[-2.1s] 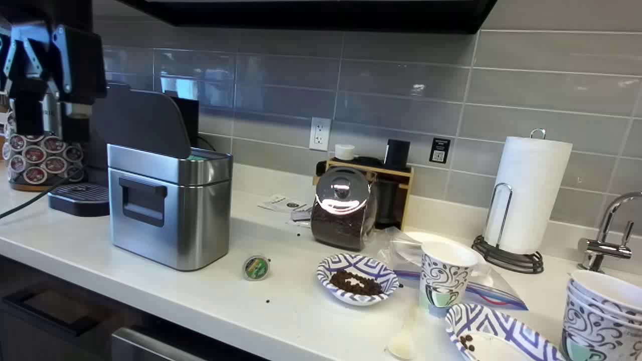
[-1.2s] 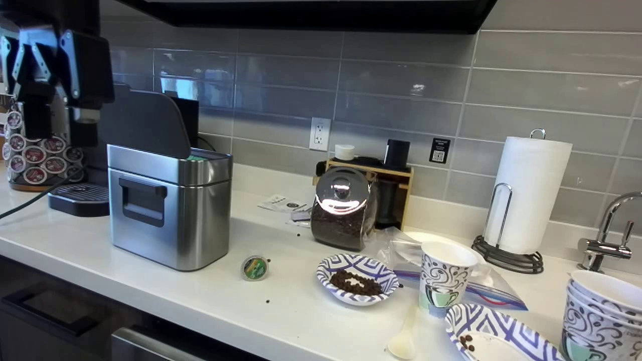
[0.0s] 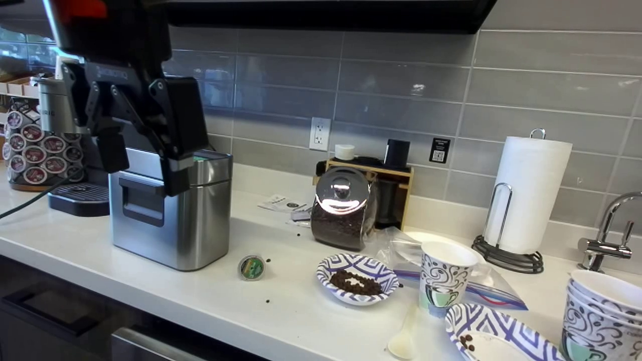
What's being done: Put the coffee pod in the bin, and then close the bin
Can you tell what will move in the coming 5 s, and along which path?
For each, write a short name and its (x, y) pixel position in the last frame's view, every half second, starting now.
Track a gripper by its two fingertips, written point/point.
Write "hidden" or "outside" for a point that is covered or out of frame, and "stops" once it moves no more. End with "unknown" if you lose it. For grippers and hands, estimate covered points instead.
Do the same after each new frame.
gripper: (175, 192)/(119, 171) (182, 195)/(119, 174) (232, 213)/(146, 199) (270, 230)/(197, 225) (284, 239)/(224, 239) (286, 242)/(229, 242) (276, 249)/(222, 251) (280, 250)/(229, 257) (285, 253)/(238, 259) (286, 257)/(242, 261) (283, 261)/(240, 263)

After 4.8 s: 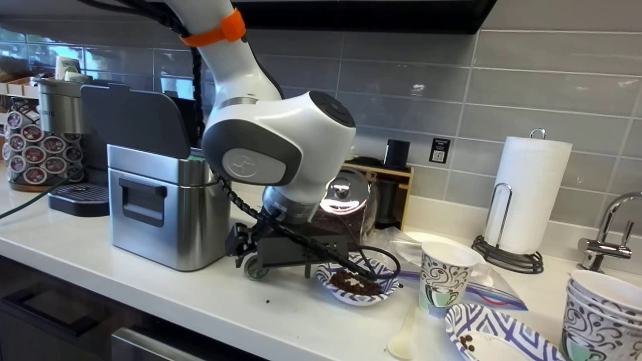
green-topped coffee pod: (256, 267) (261, 266) (265, 264) (266, 255) (263, 227) (254, 184) (251, 158) (240, 104) (213, 83) (204, 87) hidden
gripper: (283, 260)/(240, 263) (277, 265)/(245, 265) (273, 264)/(255, 261) (278, 261)/(262, 255) (272, 238)/(256, 228) (264, 194)/(249, 183) (262, 175)/(248, 162) (248, 112)/(237, 96) (217, 94)/(209, 75) (207, 100)/(200, 81) (204, 104)/(194, 69)

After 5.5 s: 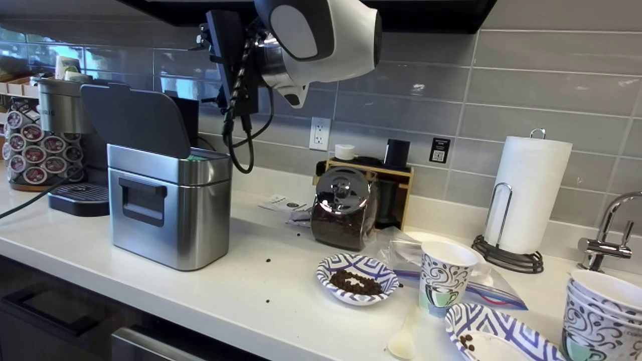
gripper: (205, 99)/(193, 51) (184, 70)/(165, 13) (167, 43)/outside (166, 47)/outside (159, 47)/outside (120, 42)/outside (156, 42)/(84, 9) (174, 51)/(112, 30) (164, 45)/(106, 28) (150, 56)/(95, 40) (134, 79)/(82, 62)

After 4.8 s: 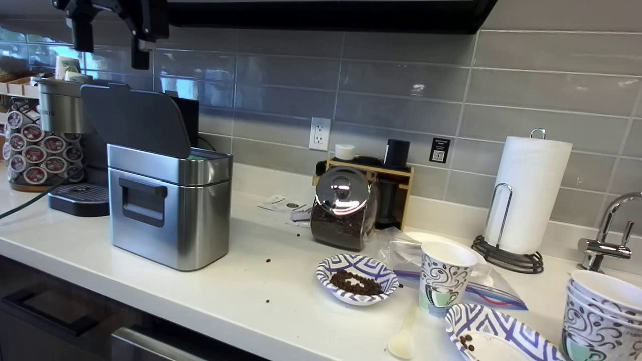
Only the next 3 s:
dark gray bin lid: (136, 121) (136, 121) (136, 121) (147, 121) (170, 149) stops
gripper: (139, 68)/(87, 52) (130, 92)/(78, 74) (150, 105)/(99, 90) (173, 111)/(125, 98) (191, 117)/(145, 107) (200, 101)/(155, 91) (191, 72)/(145, 59)

